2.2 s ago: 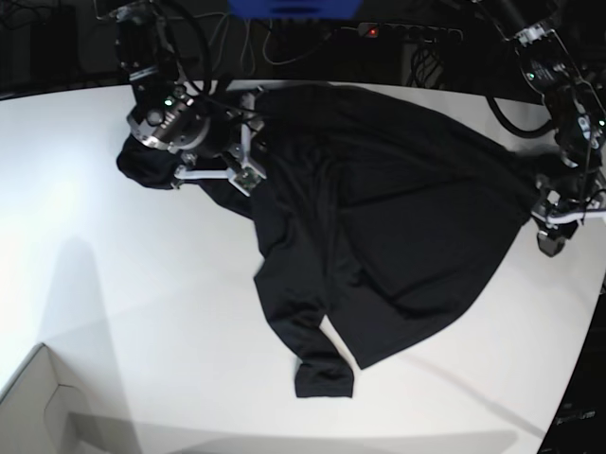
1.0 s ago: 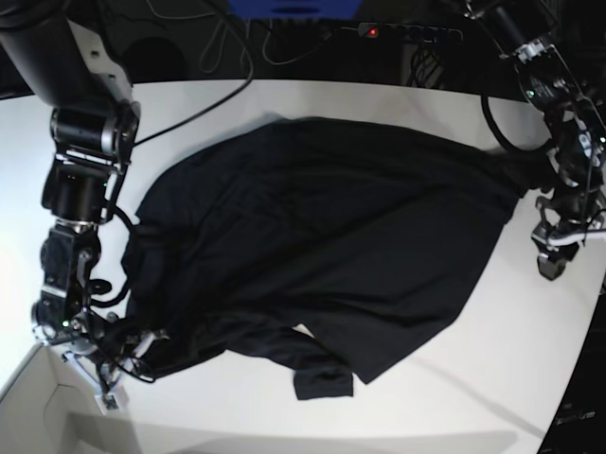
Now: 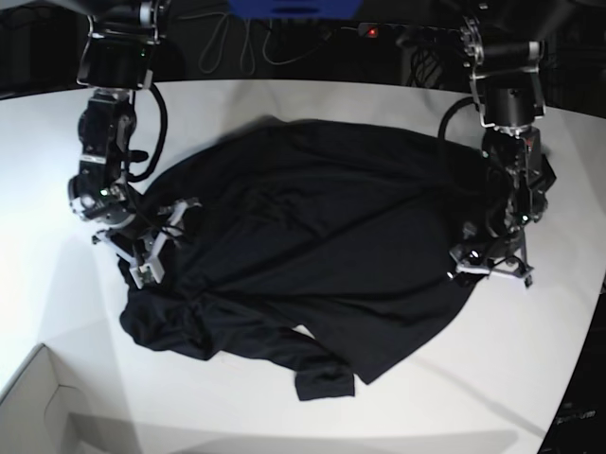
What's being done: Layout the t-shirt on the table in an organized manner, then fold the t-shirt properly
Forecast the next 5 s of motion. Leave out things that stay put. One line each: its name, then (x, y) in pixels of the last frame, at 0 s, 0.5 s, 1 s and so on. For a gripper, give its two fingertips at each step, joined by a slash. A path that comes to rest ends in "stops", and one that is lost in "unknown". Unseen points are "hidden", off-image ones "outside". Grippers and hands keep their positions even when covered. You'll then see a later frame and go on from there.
black long-sleeved t-shirt: (314, 241) (311, 236) (300, 223) (294, 217) (297, 218) (303, 221) (309, 224) (316, 226) (319, 226) (318, 228) (315, 231)
robot's left gripper: (478, 267)/(460, 280) (502, 228)/(483, 239) (500, 227)/(481, 238) (498, 221)/(479, 231) (515, 281)/(495, 293) (432, 326)/(417, 330) (471, 306)/(469, 307) (479, 309)/(478, 309) (488, 305)/(487, 306) (534, 263)/(533, 264) (535, 225)/(533, 227)
robot's right gripper: (183, 241)/(159, 249) (169, 201)/(151, 207) (109, 173)/(106, 174) (110, 127)/(92, 129) (115, 181)/(95, 183) (152, 186)/(138, 190) (152, 186)/(144, 188) (172, 206)/(164, 209) (176, 322)/(170, 324) (174, 310)/(169, 309) (147, 338)/(141, 337)

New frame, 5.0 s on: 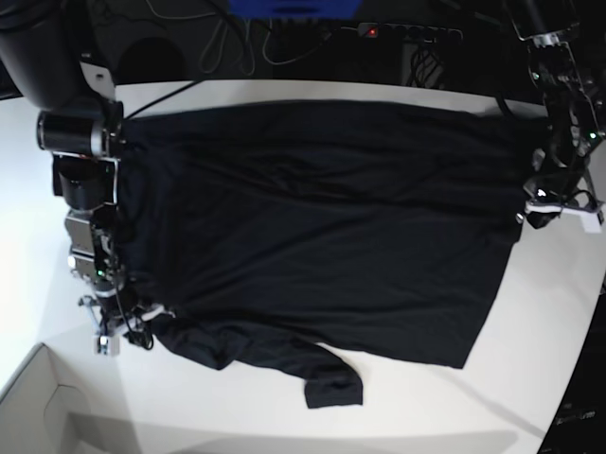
black long-sleeved t-shirt: (315, 231) (312, 237) (309, 242) (303, 246) (296, 245) (294, 245) (293, 243) (292, 240) (288, 238) stops
robot's left gripper: (535, 225)/(533, 227) (532, 211)/(523, 219) (529, 209)/(521, 218) (520, 250)/(509, 257) (493, 182)/(483, 189) (484, 157)/(474, 164) (492, 151)/(482, 158) (506, 150)/(497, 158) (494, 139)/(484, 146) (510, 164)/(499, 171) (507, 168)/(497, 175)
robot's right gripper: (147, 338)/(141, 337) (165, 276)/(158, 277) (152, 263)/(146, 263) (125, 302)/(118, 303) (173, 215)/(152, 219) (115, 195)/(88, 195) (111, 189)/(97, 188) (102, 187)/(99, 187) (89, 168)/(78, 169) (93, 179)/(73, 180) (229, 190)/(201, 204)

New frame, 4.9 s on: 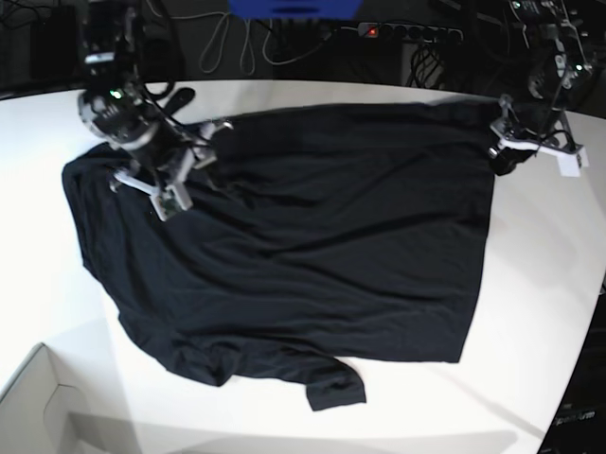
robot's left gripper: (506, 166)/(496, 173) (528, 166)/(519, 174) (529, 168)/(520, 176) (534, 168)/(525, 176) (546, 174)/(538, 183) (544, 180)/(535, 189) (474, 225)/(465, 233) (482, 257)/(473, 265) (500, 301)/(490, 309) (478, 223)/(467, 230) (513, 177)/(503, 184)
robot's right gripper: (219, 185)/(191, 198) (260, 194)/(233, 209) (261, 199)/(244, 208) (248, 190)/(246, 190) (238, 128)/(237, 128) (230, 115)/(229, 116) (225, 97)/(224, 97) (224, 101)/(223, 102) (229, 120)/(221, 126) stops

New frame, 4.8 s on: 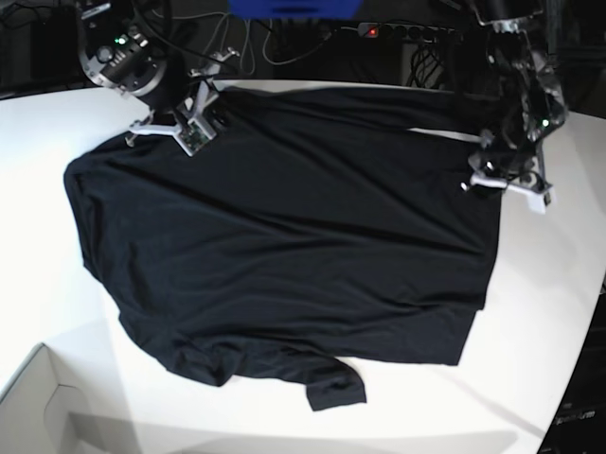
robot's left gripper: (491, 189)/(480, 196) (527, 169)/(515, 176) (536, 125)/(529, 135) (514, 137)/(507, 145) (520, 128)/(510, 141) (514, 128)/(514, 128) (566, 169)/(565, 170) (538, 138)/(537, 138) (538, 103)/(522, 111) (586, 133)/(567, 139) (568, 132)/(550, 141)

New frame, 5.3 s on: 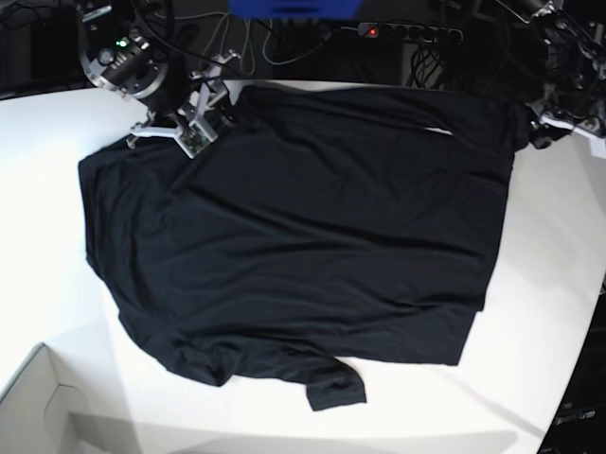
robot's left gripper: (553, 137)/(536, 145) (542, 142)/(541, 143) (564, 160)/(563, 160) (483, 103)/(482, 102) (551, 114)/(550, 112) (556, 196)/(555, 194) (538, 172)/(537, 171) (566, 196)/(539, 178) (579, 190)/(551, 175) (557, 191)/(528, 178) (548, 110)/(503, 101)
robot's right gripper: (235, 120)/(214, 136) (234, 120)/(213, 137) (233, 124)/(211, 141) (232, 128)/(211, 145) (232, 134)/(211, 151) (234, 136)/(212, 153) (188, 154)/(153, 170) (142, 156)/(110, 162) (91, 169)/(87, 169) (82, 158)/(70, 159) (57, 163)/(31, 162)

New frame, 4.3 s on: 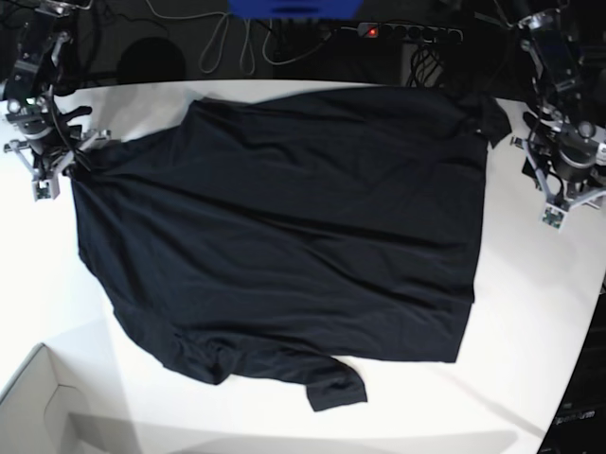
robot's left gripper: (570, 197)/(541, 183) (556, 141)/(517, 131) (525, 97)/(480, 94) (511, 104)/(467, 105) (481, 112)/(480, 112) (490, 115)/(488, 115) (490, 115)/(489, 115) (491, 115)/(489, 115) (503, 130)/(501, 130) stops
robot's right gripper: (76, 171)/(73, 171) (57, 160)/(32, 158) (76, 156)/(50, 156) (127, 124)/(100, 133) (182, 102)/(155, 116) (216, 86)/(190, 103) (220, 96)/(194, 111) (217, 100)/(215, 101) (199, 150)/(198, 151) (218, 186)/(216, 188) (165, 153)/(141, 166)

